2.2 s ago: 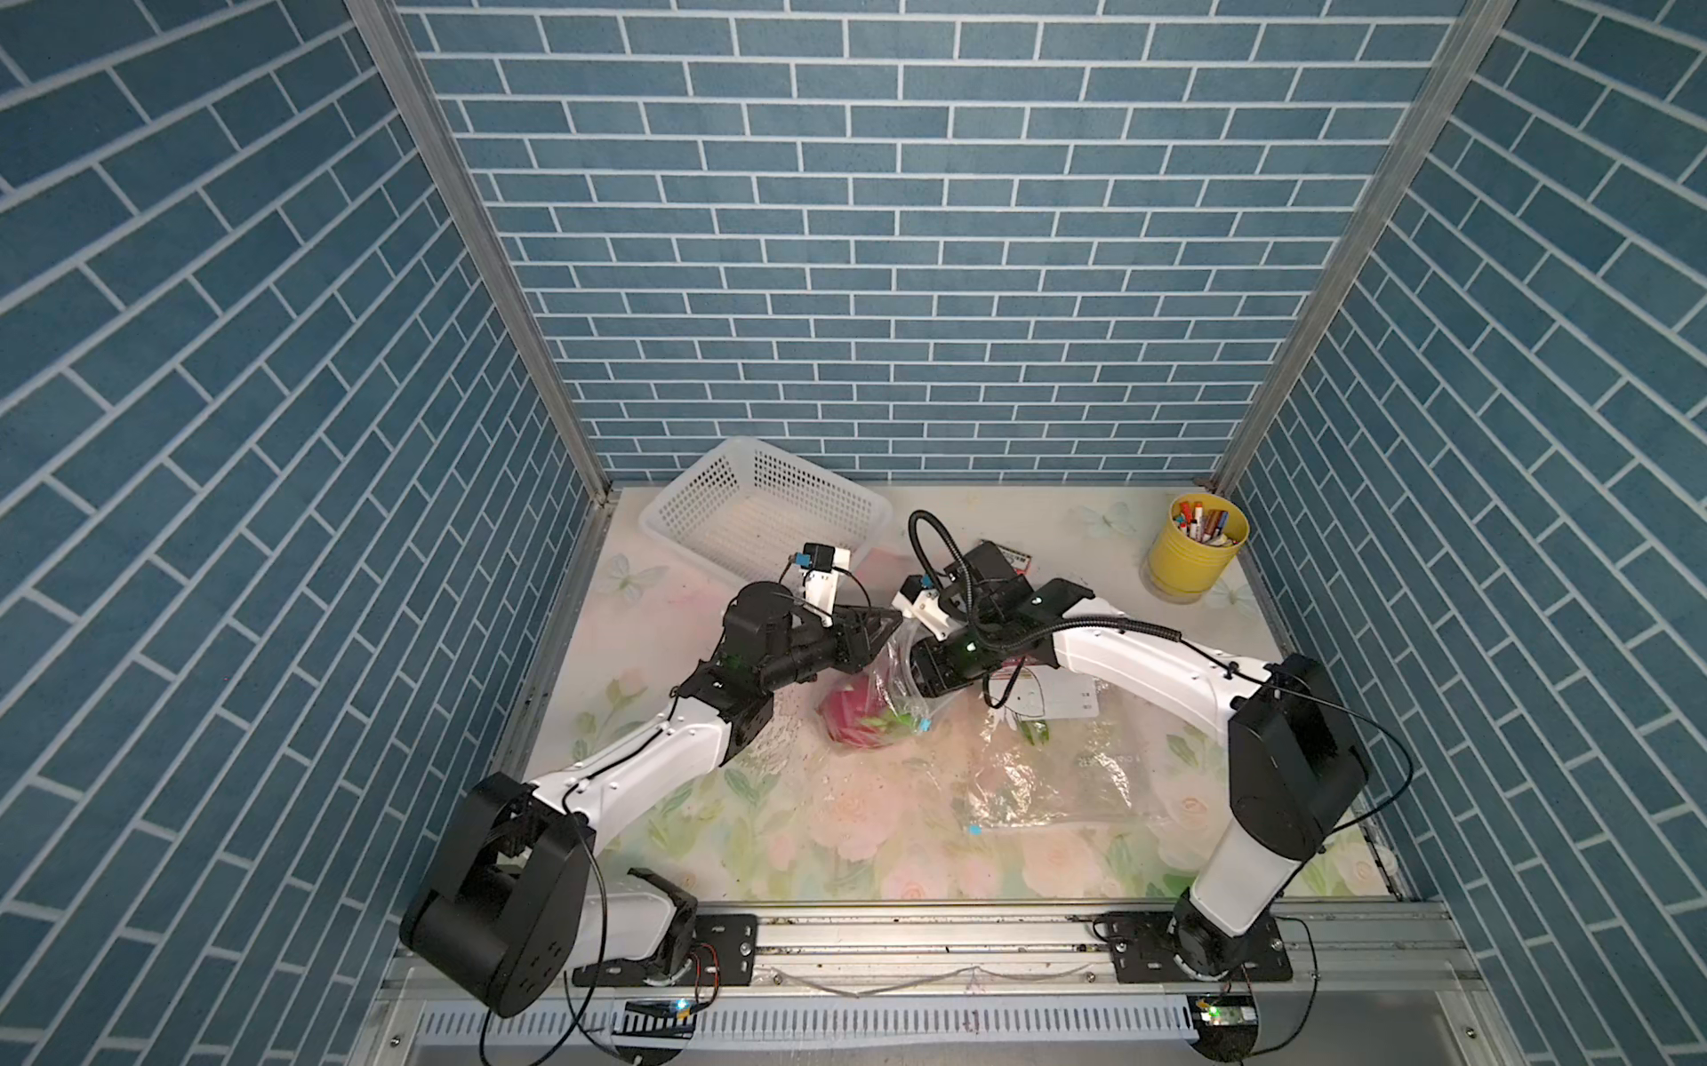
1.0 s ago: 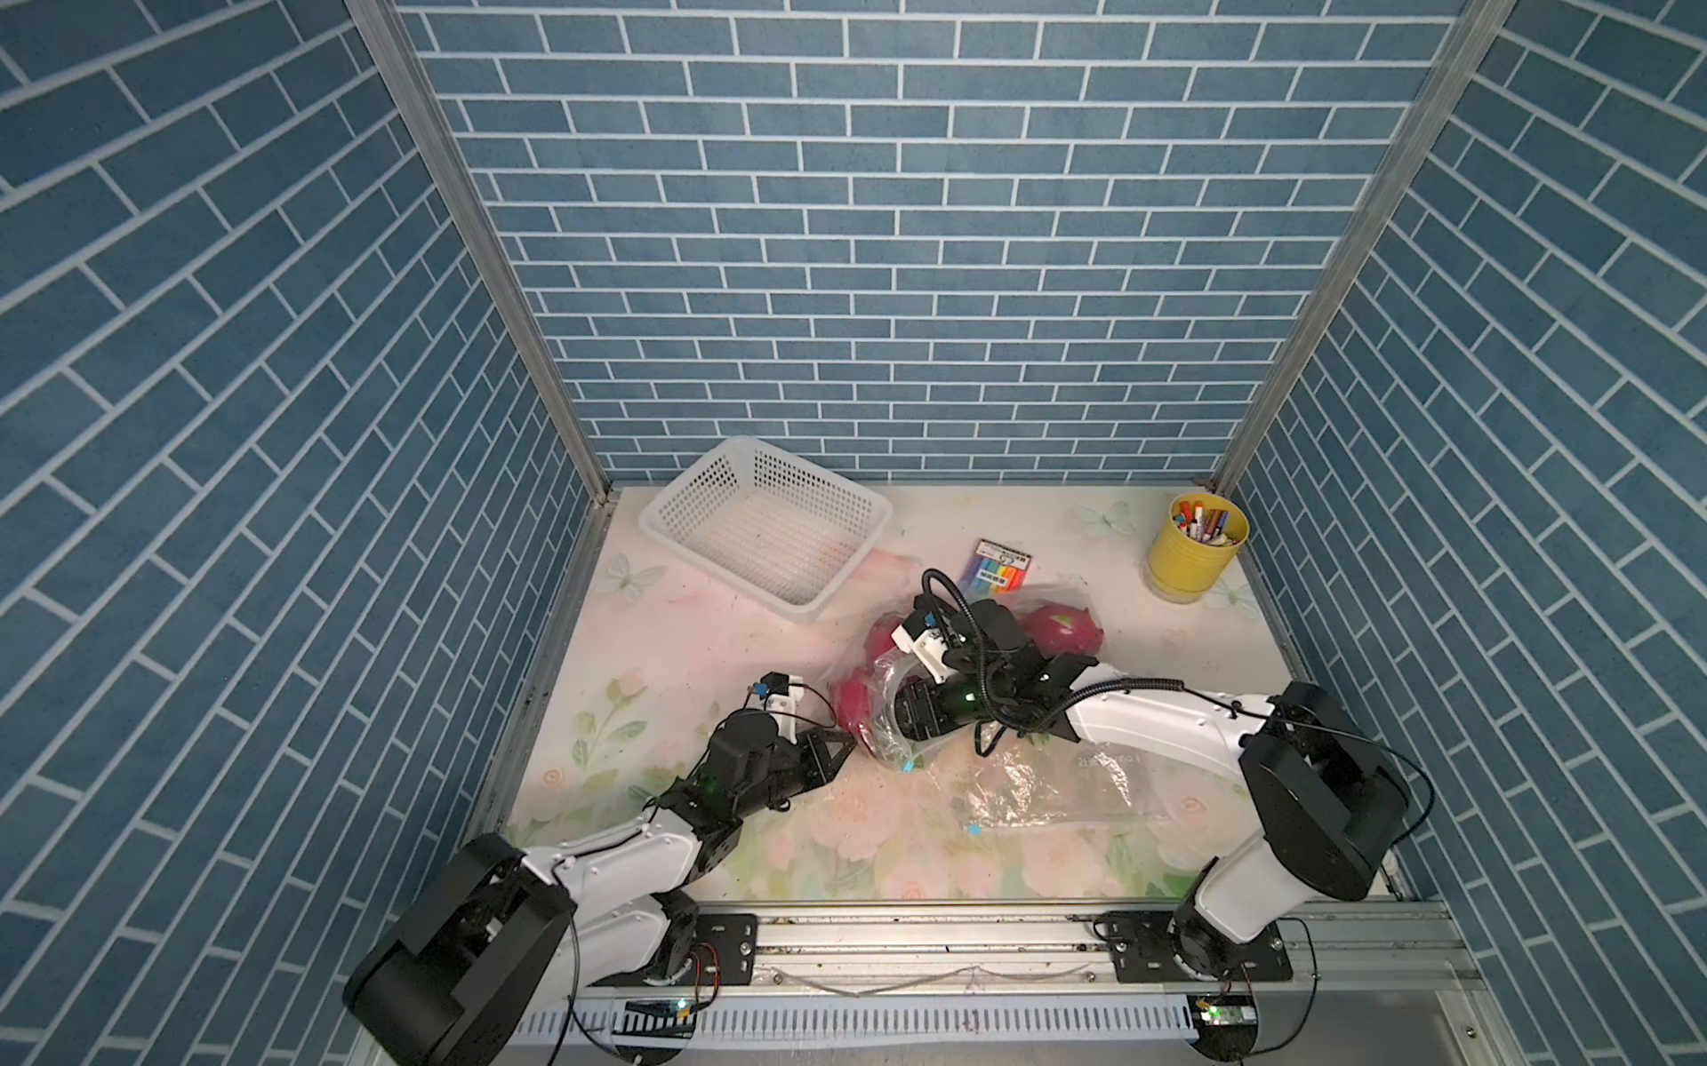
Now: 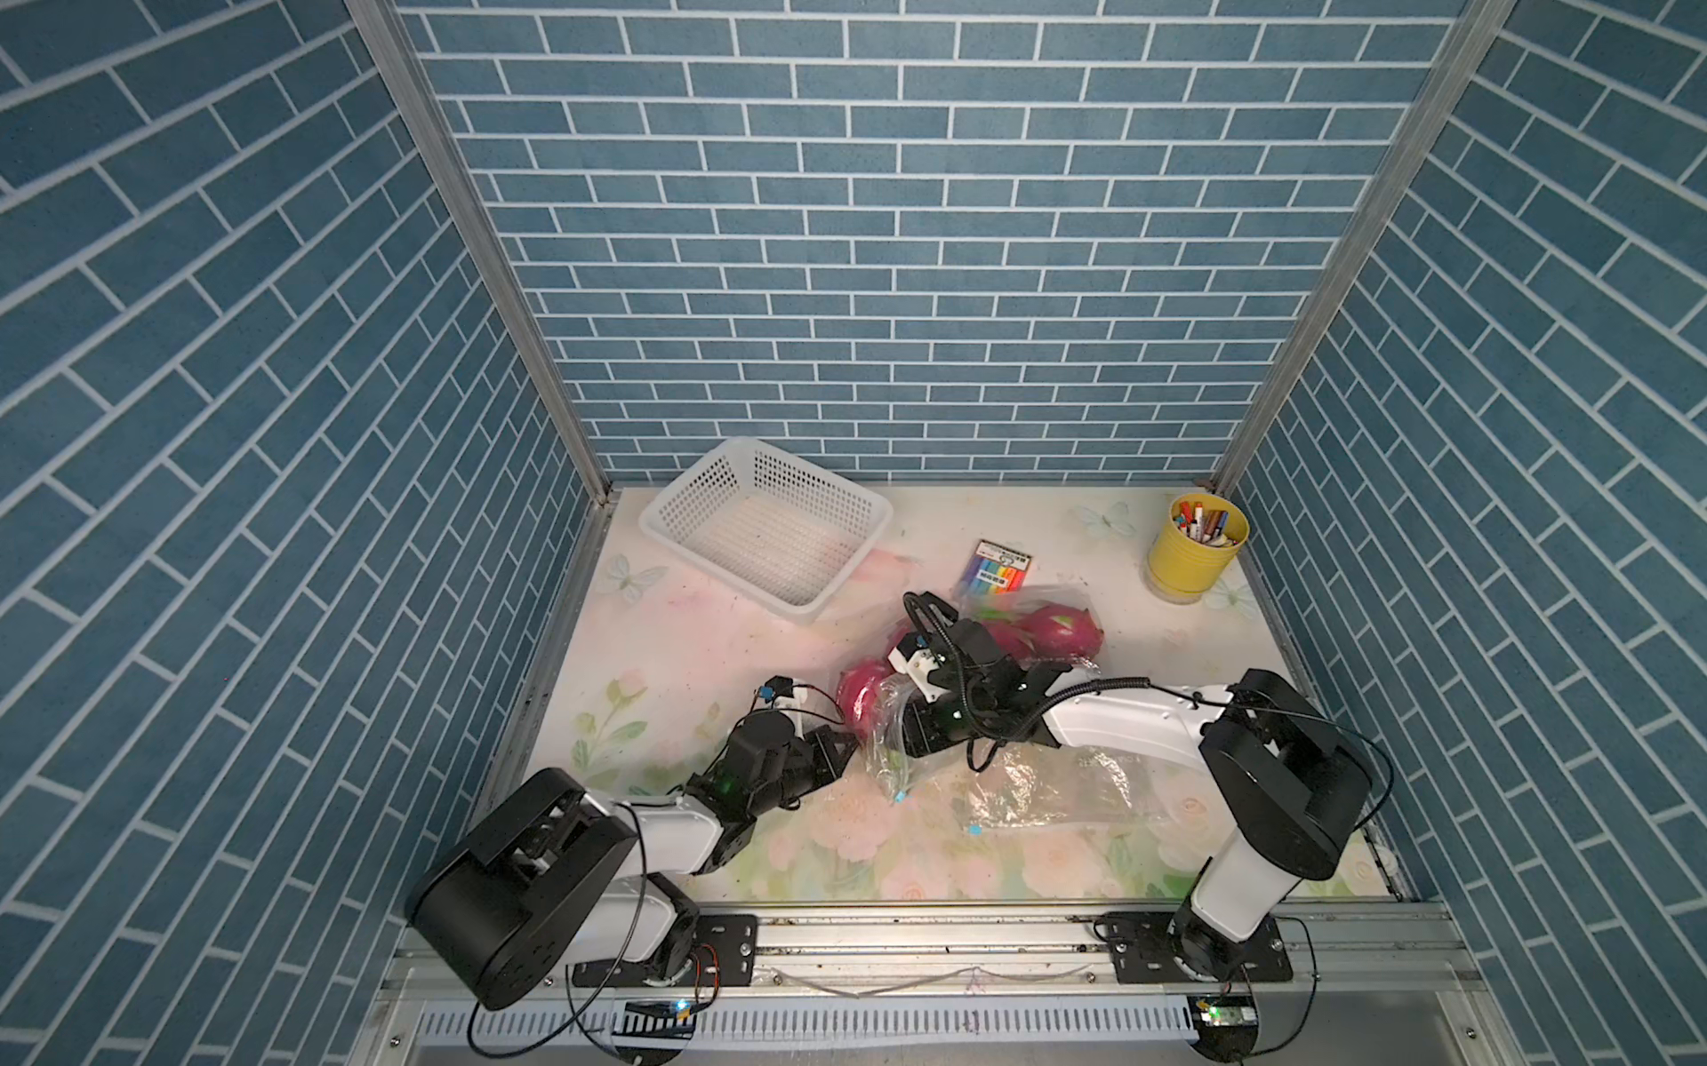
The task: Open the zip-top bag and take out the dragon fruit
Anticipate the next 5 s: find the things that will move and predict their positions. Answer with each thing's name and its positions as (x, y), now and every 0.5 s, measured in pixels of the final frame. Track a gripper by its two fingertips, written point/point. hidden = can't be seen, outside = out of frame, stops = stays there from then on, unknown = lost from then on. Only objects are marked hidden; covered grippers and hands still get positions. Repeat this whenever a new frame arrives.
clear zip-top bag: (891, 701) (887, 698) (883, 695) (888, 692) (905, 688) (909, 686) (913, 683) (918, 680) stops
pink dragon fruit: (867, 696) (864, 686) (861, 677) (867, 678) (884, 689) (889, 690) (896, 690) (904, 690) (915, 680) (933, 668) (987, 651)
robot's left gripper: (856, 743)/(857, 742) (869, 756)/(870, 755) (878, 753)/(878, 752) (868, 726)/(878, 721) (802, 712)/(841, 691) (847, 700)/(860, 691) (849, 686)/(850, 686) (845, 680)/(845, 680) (820, 685)/(820, 685) (811, 689)/(812, 688) (803, 687)/(803, 687)
robot's right gripper: (881, 742)/(899, 736) (873, 740)/(889, 735) (869, 738)/(888, 733) (895, 722)/(898, 721) (922, 726)/(924, 726) (923, 729)/(924, 729) (930, 726)/(931, 725) (941, 702)/(942, 702) (946, 706)/(947, 706) (964, 685)/(965, 685) (1014, 671)/(1015, 670)

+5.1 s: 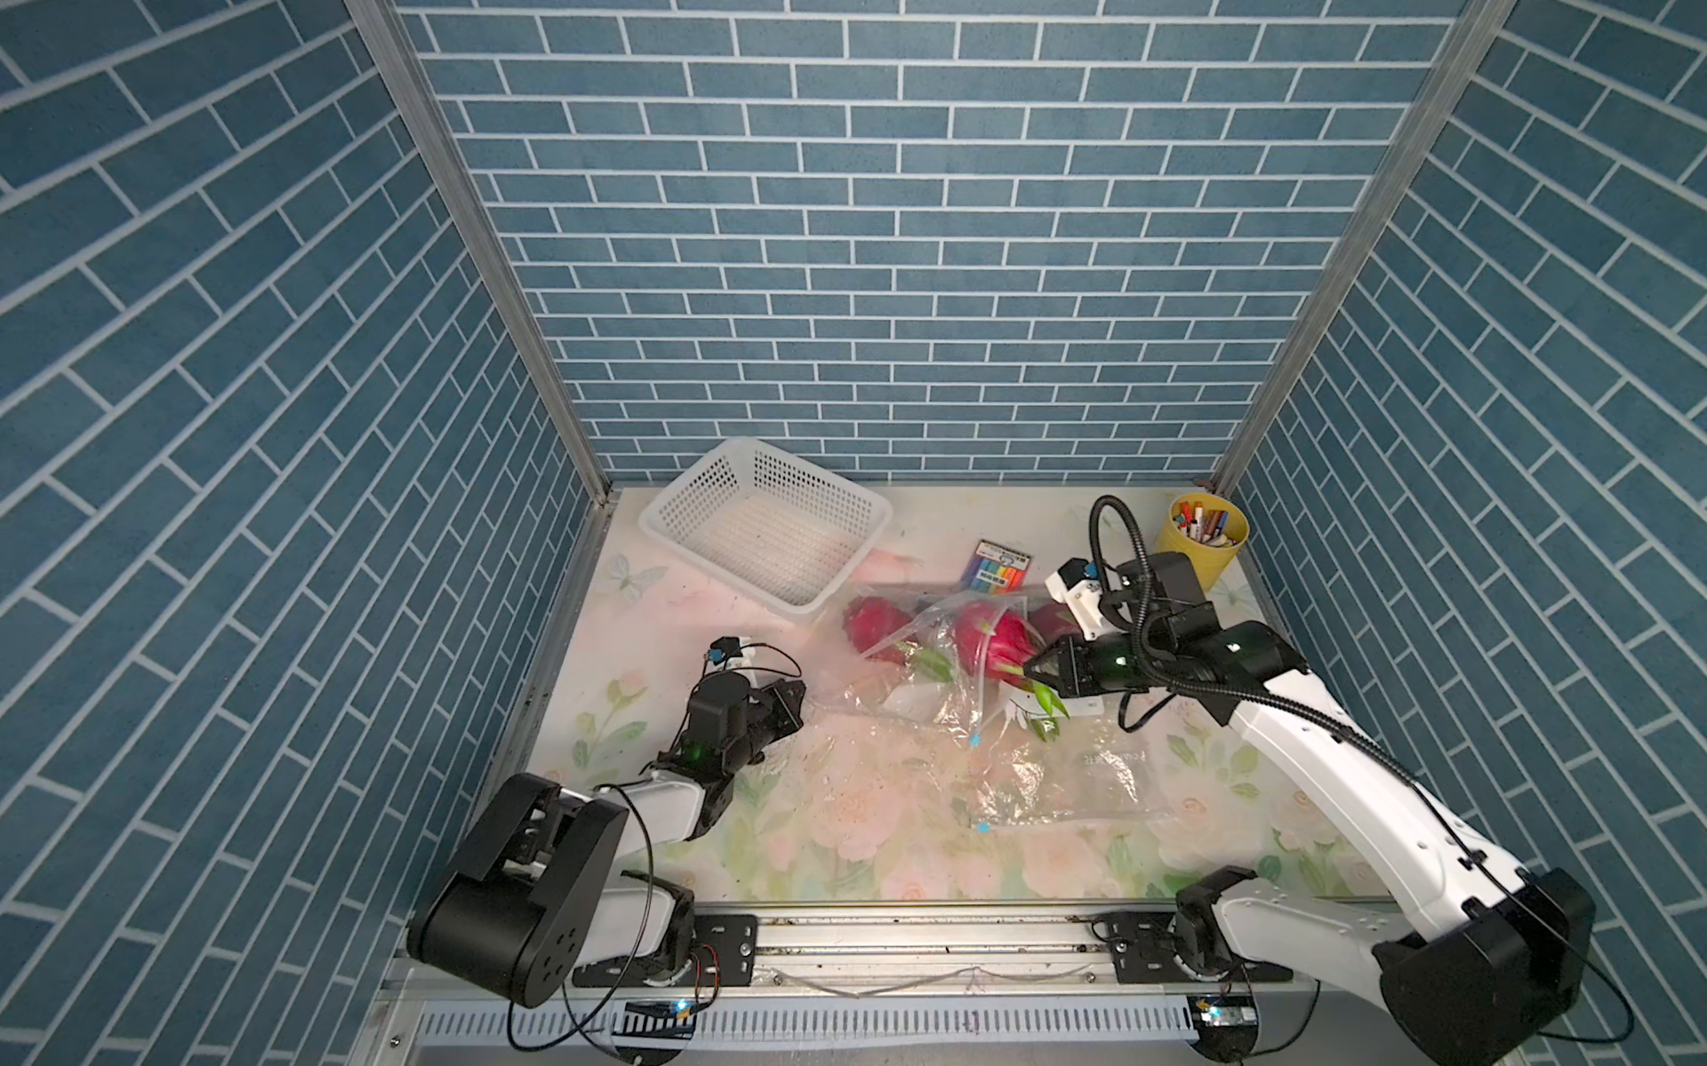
clear zip-top bag: (920, 669) (920, 677) (919, 681) (918, 684) (918, 688) (917, 689) (914, 694) (912, 699) (909, 702) stops
pink dragon fruit: (998, 648) (1062, 637) (968, 569) (875, 501) (827, 501) (835, 508) (847, 511) (841, 532) stops
robot's left gripper: (801, 687)/(802, 686) (794, 689)/(795, 689) (793, 688)/(794, 688) (795, 691)/(796, 691) (798, 694)/(799, 694) (797, 700)/(798, 700) (795, 700)/(796, 700) (792, 703)/(793, 703) (788, 698)/(789, 698) (757, 688)/(798, 673) (817, 662)/(863, 662)
robot's right gripper: (1027, 668)/(1028, 668) (1083, 674)/(1084, 674) (1027, 588)/(1028, 588) (888, 524)/(889, 523) (835, 526)/(836, 526) (854, 535)/(855, 535) (854, 528)/(876, 531) (852, 498)/(881, 500) (915, 525)/(947, 520) (1010, 664)/(1019, 662) (1009, 732)/(1015, 732)

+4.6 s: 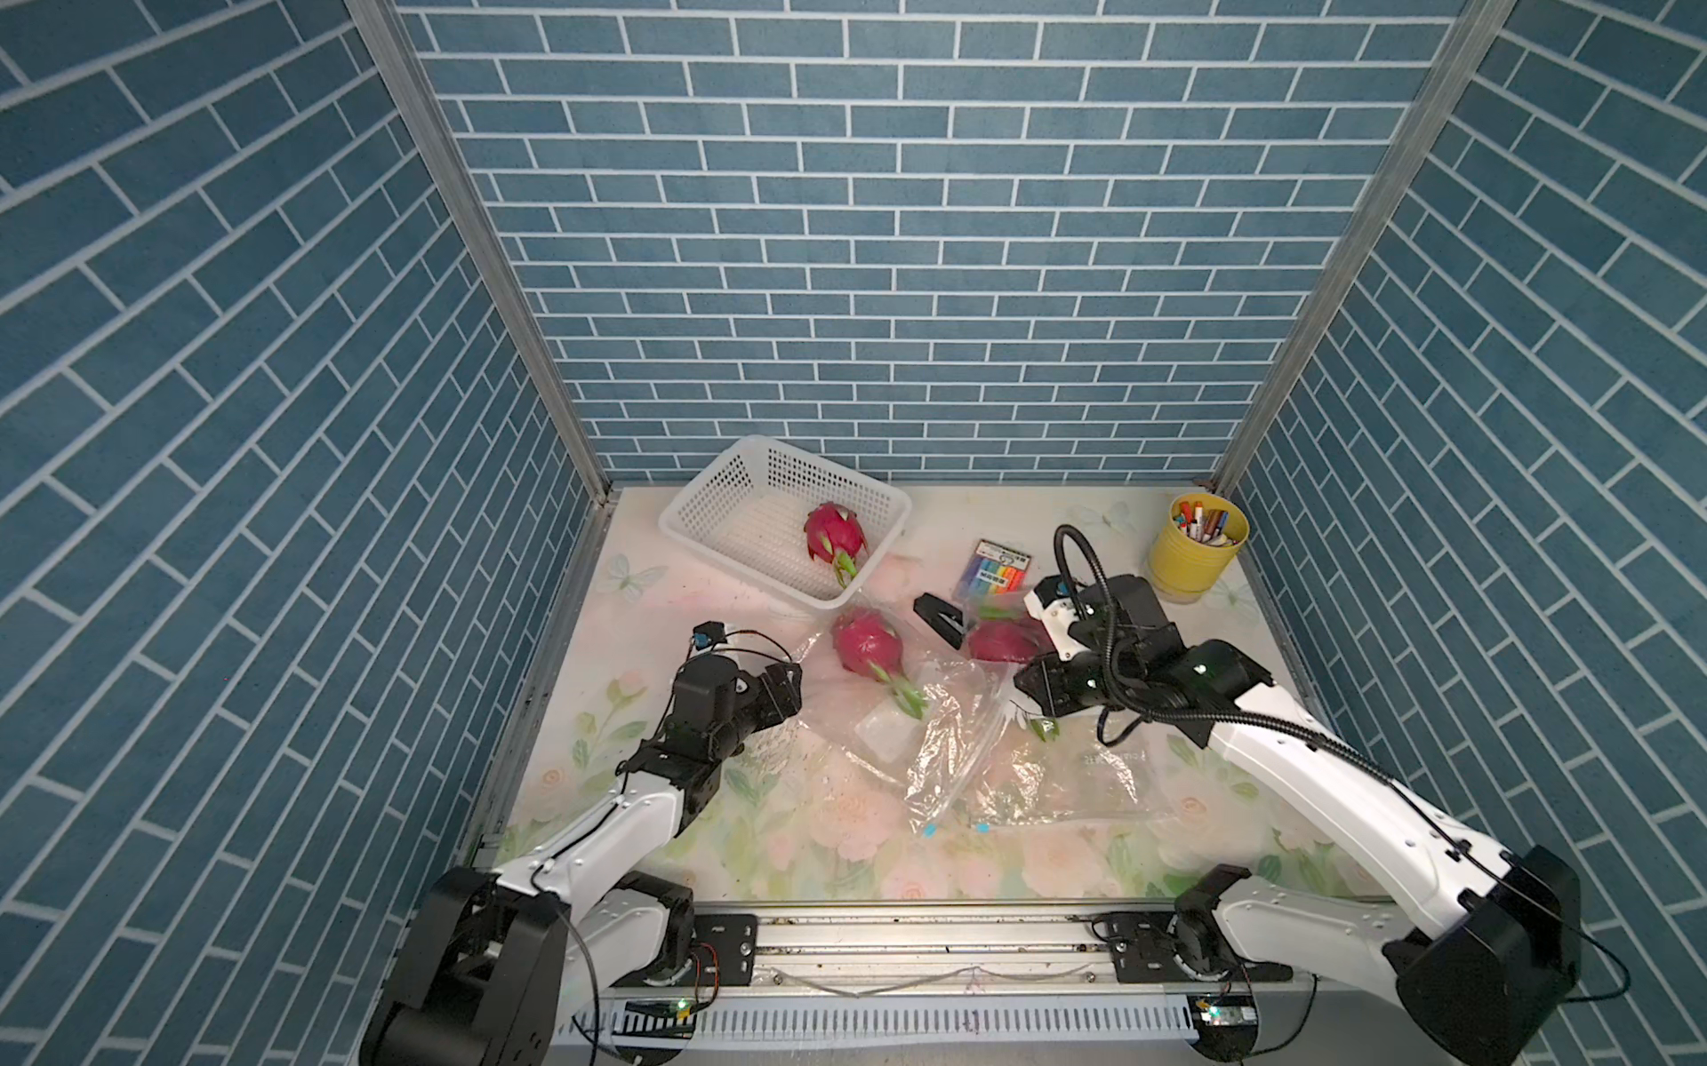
clear zip-top bag: (901, 712) (901, 712) (901, 710) (898, 696) (892, 685) (881, 685) (865, 687) stops
robot's left gripper: (756, 685)/(799, 670) (833, 667)/(880, 670) (912, 676)/(964, 703) (919, 688)/(931, 694) (927, 666)/(934, 668) (890, 651)/(922, 660) (797, 668)/(804, 667) (823, 687)/(824, 687) (838, 696)/(839, 696) stops
robot's right gripper: (1016, 681)/(1023, 679) (1004, 727)/(1009, 727) (957, 672)/(962, 671) (948, 655)/(951, 654) (919, 674)/(923, 673) (904, 676)/(911, 675) (882, 683)/(895, 679) (873, 678)/(901, 671) (859, 682)/(888, 673) stops

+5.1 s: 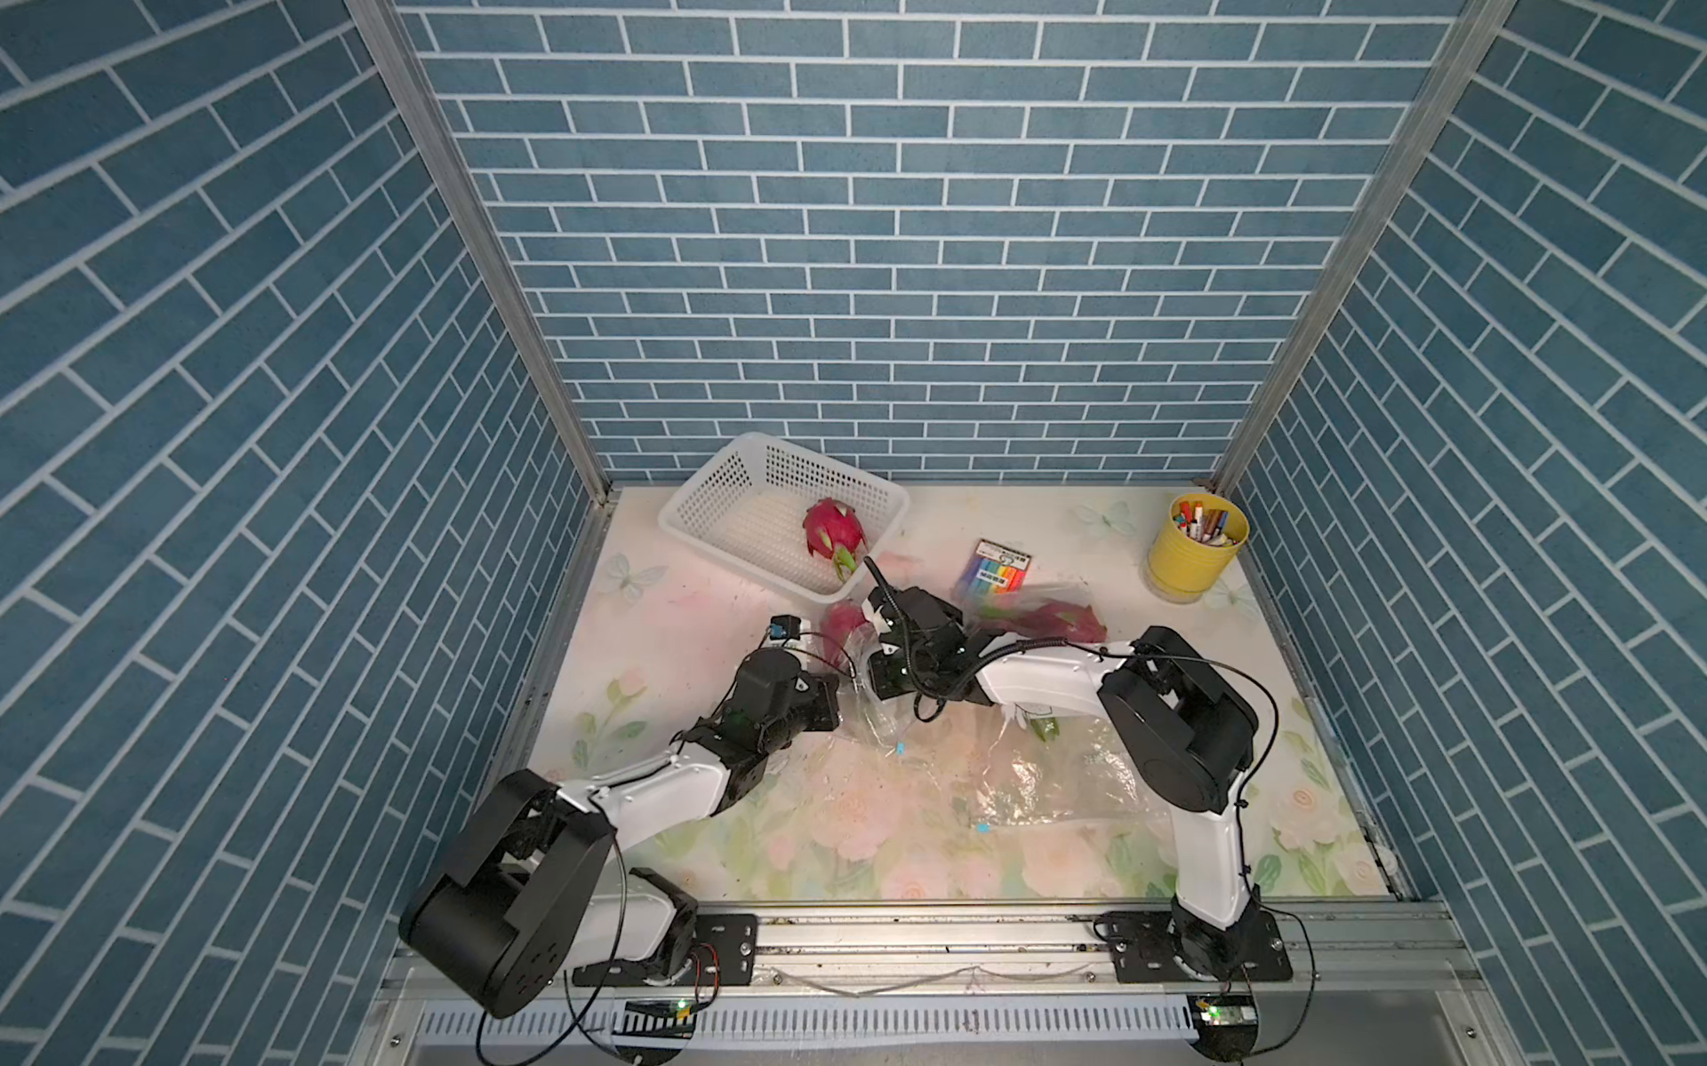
clear zip-top bag: (862, 677) (855, 677) (863, 678) (895, 680) (922, 680) (912, 656) (875, 613) (839, 595) (831, 596) (845, 632) (882, 701)
pink dragon fruit: (845, 637) (845, 635) (860, 633) (895, 631) (922, 630) (921, 631) (922, 629) (936, 626) (982, 613) (984, 573) (898, 505)
robot's left gripper: (835, 681)/(837, 681) (791, 677)/(792, 676) (767, 682)/(813, 670) (773, 665)/(823, 652) (850, 663)/(880, 662) (849, 593)/(850, 593) (779, 556)/(780, 555) (716, 548)/(717, 548) (713, 554)/(713, 554) (733, 575)/(734, 575) (764, 680)/(764, 680)
robot's right gripper: (848, 677)/(879, 670) (847, 678)/(882, 669) (866, 674)/(875, 671) (911, 699)/(920, 695) (942, 680)/(951, 677) (937, 681)/(945, 678) (940, 672)/(947, 669) (947, 666)/(953, 663) (998, 660)/(1005, 657) (1018, 630)/(1026, 627) (914, 545)/(921, 543)

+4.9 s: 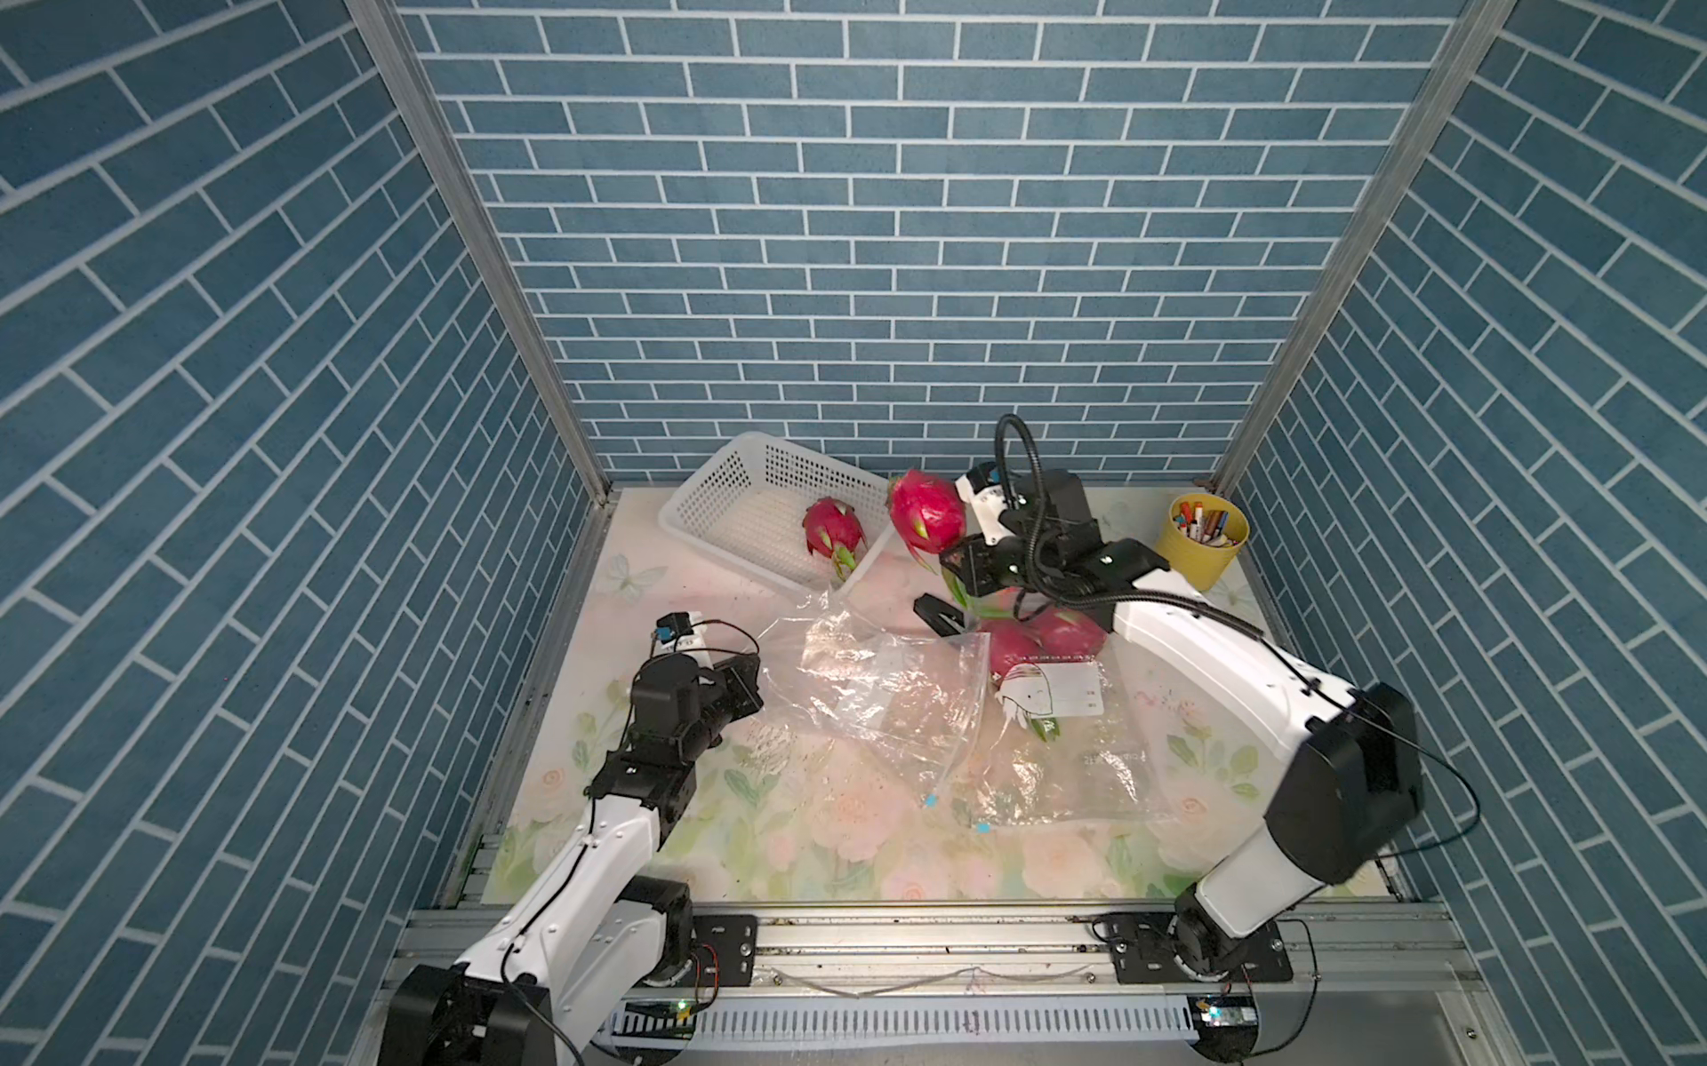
clear zip-top bag: (878, 693) (890, 710) (893, 712) (885, 708) (870, 703) (808, 685) (715, 658) (704, 648) (736, 659) (765, 674) (740, 677)
pink dragon fruit: (832, 530) (832, 530) hidden hidden hidden hidden (907, 528) stops
pink dragon fruit: (926, 514) (833, 496) (797, 513) (808, 531) (839, 542) (853, 548) stops
white plastic basket: (784, 517) (784, 517) (784, 517) (802, 519) (831, 523) stops
robot's left gripper: (757, 658)/(757, 658) (772, 700)/(773, 699) (775, 703)/(775, 703) (773, 703)/(774, 703) (762, 705)/(763, 705) (704, 690)/(705, 690) (595, 695)/(599, 689) (555, 649)/(585, 608) (653, 599)/(709, 564) (631, 636)/(697, 600) (802, 651)/(854, 639)
robot's right gripper: (941, 558)/(948, 555) (837, 522)/(844, 520) (807, 549)/(814, 547) (834, 561)/(841, 559) (873, 566)/(891, 559) (881, 546)/(917, 531) (974, 543)/(1041, 525) (1032, 628)/(1100, 621) (1073, 641)/(1139, 651) (1071, 648)/(1135, 659) (1076, 652)/(1140, 665)

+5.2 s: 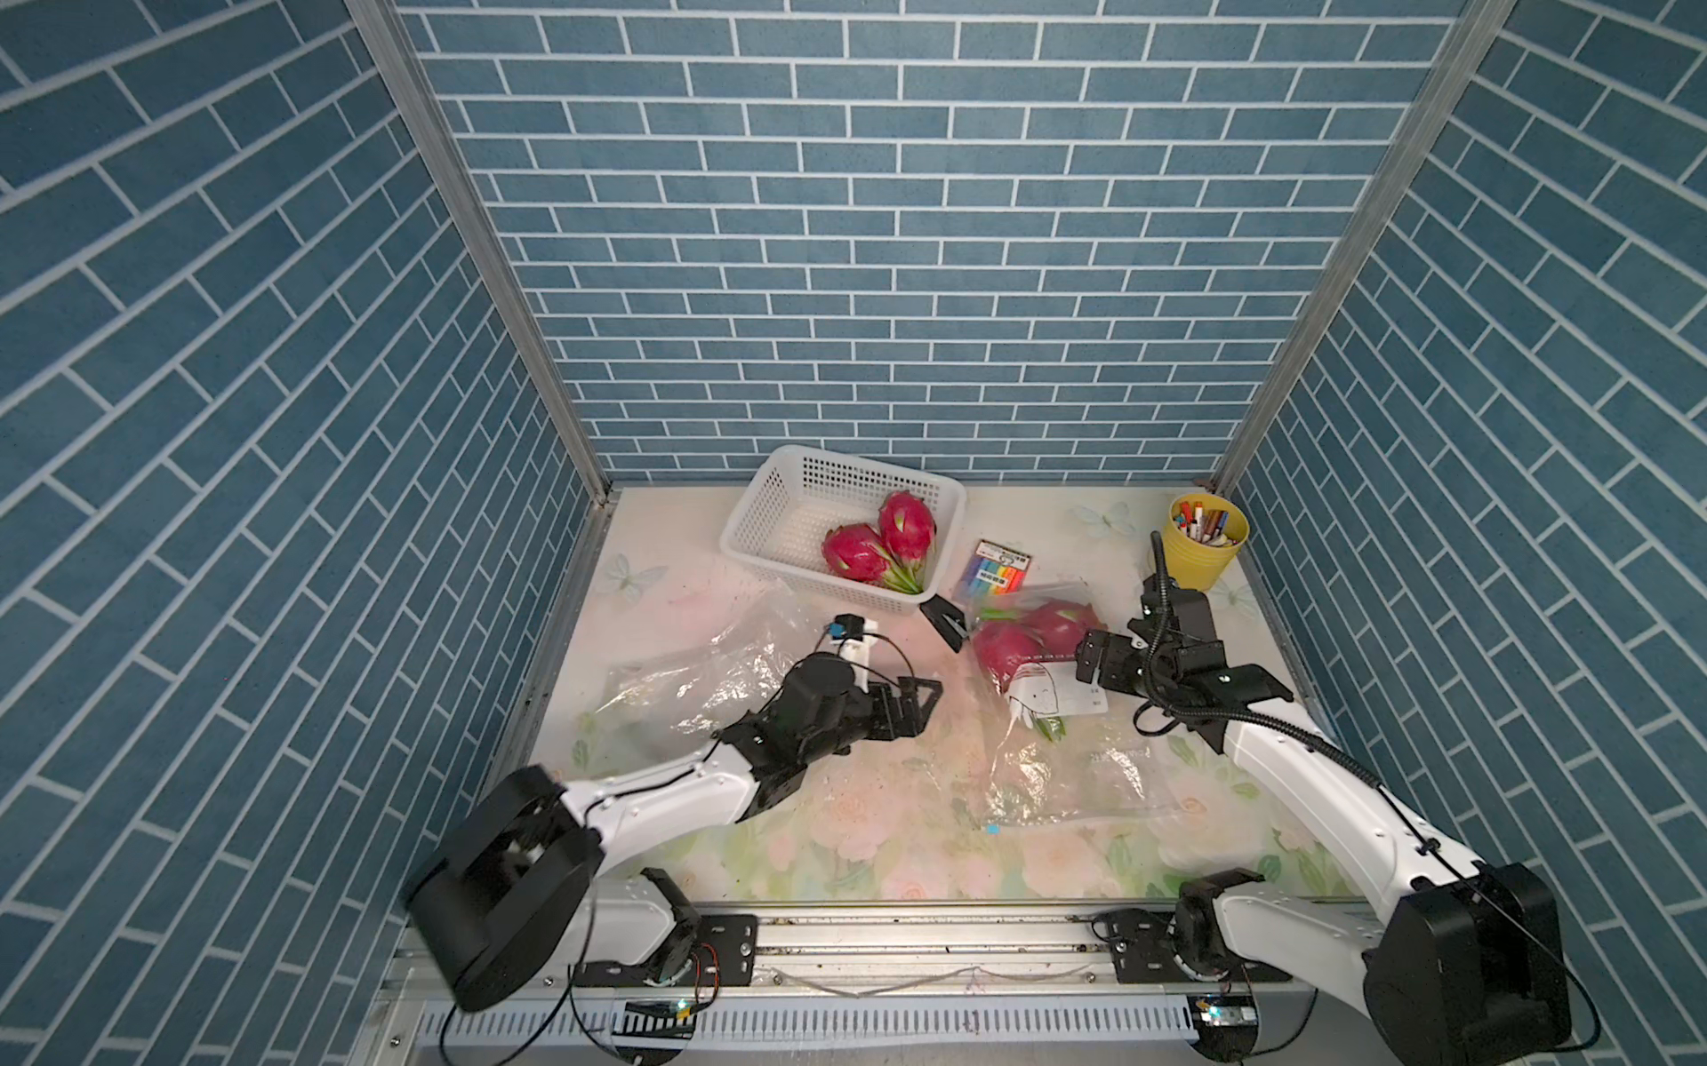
clear zip-top bag: (1056, 709) (1064, 706) (1046, 696) (1027, 685) (971, 674) (957, 669) (953, 664) (951, 658) (958, 641) (963, 633) (968, 632)
pink dragon fruit: (1064, 632) (1064, 632) (1043, 662) (1021, 693) (1006, 690) (1003, 685) hidden hidden (995, 664) stops
pink dragon fruit: (1006, 650) (1011, 648) (995, 668) (979, 688) (944, 693) (934, 685) (929, 682) (926, 676) (927, 660) stops
robot's left gripper: (891, 688)/(940, 688) (1011, 733)/(1031, 741) (1028, 695)/(1029, 696) (975, 650)/(976, 650) (925, 630)/(926, 631) (918, 618)/(921, 619) (912, 603)/(915, 603) (917, 597)/(920, 598) (834, 585)/(892, 596) (854, 585)/(899, 608) (904, 563)/(927, 584)
robot's right gripper: (1080, 649)/(1144, 665) (1100, 645)/(1165, 664) (1095, 654)/(1159, 671) (1044, 642)/(1093, 651) (1015, 614)/(1062, 598) (968, 639)/(1005, 603) (937, 683)/(972, 638) (955, 661)/(966, 646) (964, 629)/(965, 629) (981, 594)/(981, 594) (990, 586)/(990, 586)

